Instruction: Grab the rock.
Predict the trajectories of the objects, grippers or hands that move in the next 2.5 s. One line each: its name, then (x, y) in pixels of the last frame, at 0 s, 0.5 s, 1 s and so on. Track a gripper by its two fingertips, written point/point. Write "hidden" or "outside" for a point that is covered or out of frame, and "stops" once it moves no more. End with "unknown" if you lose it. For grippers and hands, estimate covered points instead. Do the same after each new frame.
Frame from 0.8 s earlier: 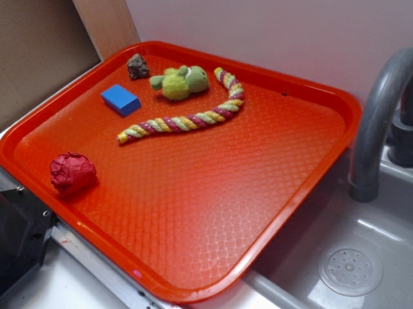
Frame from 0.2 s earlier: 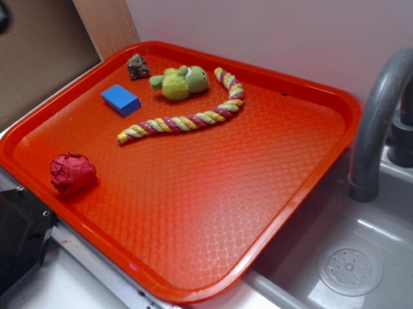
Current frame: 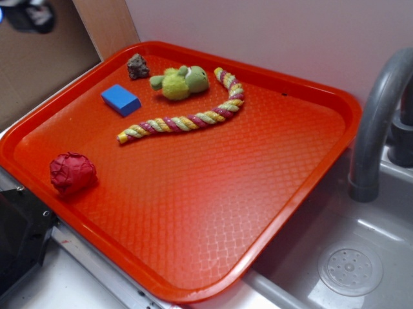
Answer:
robot's right gripper: (2, 16)/(46, 19) (60, 39)/(105, 30) (89, 51)/(131, 39) (113, 52)/(152, 43) (121, 63)/(159, 57) (126, 63)/(154, 61)

